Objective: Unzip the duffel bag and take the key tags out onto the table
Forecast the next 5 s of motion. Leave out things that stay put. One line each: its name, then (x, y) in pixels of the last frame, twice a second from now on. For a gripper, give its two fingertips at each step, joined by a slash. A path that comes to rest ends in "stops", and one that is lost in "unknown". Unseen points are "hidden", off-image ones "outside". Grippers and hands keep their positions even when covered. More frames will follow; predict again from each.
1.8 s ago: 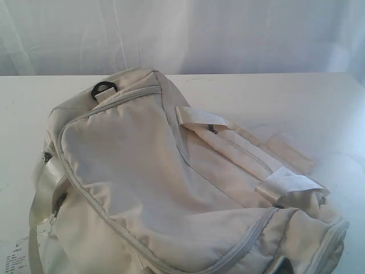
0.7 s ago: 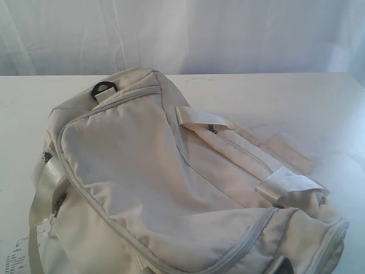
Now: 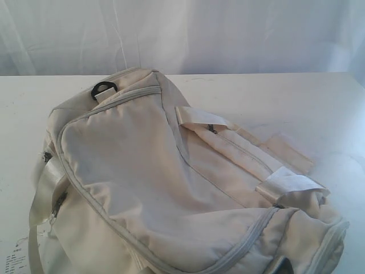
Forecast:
beige duffel bag: (174, 188) (174, 188) (174, 188) (174, 188) (174, 188) (174, 188) (173, 188) (166, 186) (151, 184) (133, 183) (133, 183)
robot's left gripper: outside outside outside (38, 68)/(40, 68) (81, 52)/(83, 52) (89, 63)/(95, 65) (95, 87)/(109, 89) (81, 94)/(86, 95) (12, 106)/(18, 106) outside (94, 71)/(111, 67)
robot's right gripper: outside outside outside outside (359, 238)/outside (321, 238)/outside (298, 238)/(339, 254) (314, 230)/(318, 231) (287, 148)/(290, 148) (254, 107)/(279, 109) (225, 102)/(247, 109)

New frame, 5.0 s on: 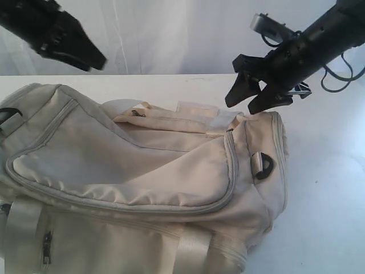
robot's left gripper: (94, 71)/(111, 67) (199, 127)/(215, 126) (215, 126)/(232, 125) (208, 116)/(227, 115) (210, 133)/(228, 130) (223, 130)/(224, 129) (221, 89)/(222, 88) (221, 85)/(222, 85) stops
robot's right gripper: (225, 102)/(247, 109) (267, 85)/(287, 88) (286, 90)/(310, 92) (287, 92)/(311, 94) (285, 97)/(309, 99) (284, 96)/(308, 99) (257, 64)/(278, 71) (232, 100)/(255, 113) (238, 102)/(239, 103) (244, 81)/(244, 81) (245, 85)/(246, 86)

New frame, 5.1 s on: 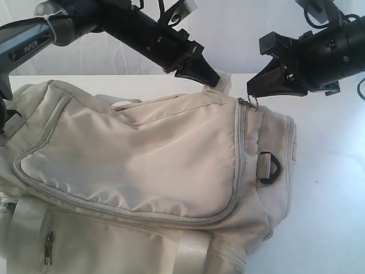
robot's left gripper: (219, 83)/(220, 83) (214, 84)/(215, 83) (214, 84)/(216, 84) (214, 86)/(215, 86) (214, 86)/(215, 86) (214, 86)/(215, 86) (214, 85)/(216, 84) (215, 79)/(216, 79) (208, 77)/(209, 77) (172, 32)/(184, 28) (111, 54)/(113, 54)
robot's right gripper: (248, 90)/(248, 90) (258, 108)/(258, 108) (248, 108)/(258, 96) (224, 138)/(238, 105) (225, 136)/(234, 119) (238, 124)/(249, 108) (248, 150)/(260, 137) (243, 186)/(254, 172) (212, 244)/(214, 239) (238, 175)/(265, 152) (271, 144)/(298, 127)

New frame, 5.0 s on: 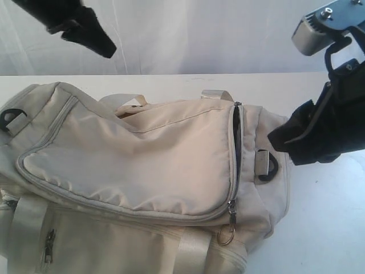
robot's left gripper: (111, 54)/(113, 54) (74, 145)/(75, 147) (145, 188)/(147, 191) (211, 221)/(213, 225) (219, 218)/(241, 264) (231, 224)/(253, 268) (239, 235)/(250, 257) (220, 235)/(223, 241) (205, 227)/(207, 232) (205, 221)/(208, 227) (183, 237)/(186, 243)
robot's right gripper: (271, 144)/(298, 127) (263, 141)/(285, 127) (245, 121)/(263, 118) (239, 121)/(256, 120) (242, 123)/(259, 121) (243, 122)/(260, 120) (243, 122)/(260, 120) (236, 122)/(255, 121) (232, 155)/(260, 162) (200, 178)/(229, 194) (218, 189)/(219, 189)

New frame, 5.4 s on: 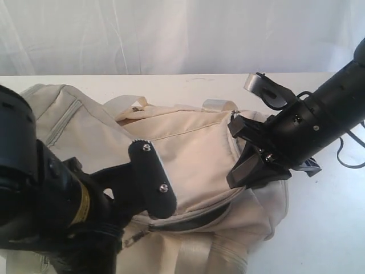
robot's left gripper: (122, 244)/(124, 250) (42, 201)/(45, 206) outside outside outside outside outside outside outside outside outside
robot's right gripper: (229, 185)/(230, 185) (234, 185)/(235, 185) (235, 186)/(236, 186) (237, 184)/(239, 184) (237, 183)/(238, 183) (237, 183)/(238, 183) (241, 185)/(242, 185) (235, 181)/(250, 183) (181, 119)/(196, 92) (42, 215)/(59, 159) (37, 203)/(45, 178)

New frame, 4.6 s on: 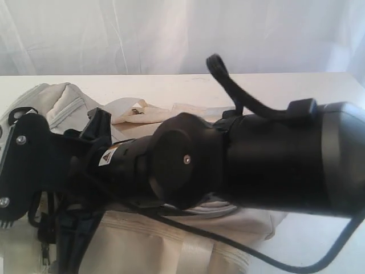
robot's left gripper: outside outside outside (7, 112)/(10, 112) (20, 119)/(22, 120) (5, 102)/(8, 103) outside/(2, 95) (20, 103)/(23, 104) (45, 87)/(47, 87) (70, 72)/(72, 73) (53, 73)/(79, 77)
robot's right gripper: (35, 222)/(52, 166) (39, 199)/(43, 186) (39, 208)/(40, 204) (39, 205)/(40, 200) (38, 210)/(40, 206) outside/(8, 157) (8, 182)/(37, 150) (33, 188)/(35, 185) (23, 199)/(25, 196) (24, 202)/(27, 199) (22, 210)/(29, 200)

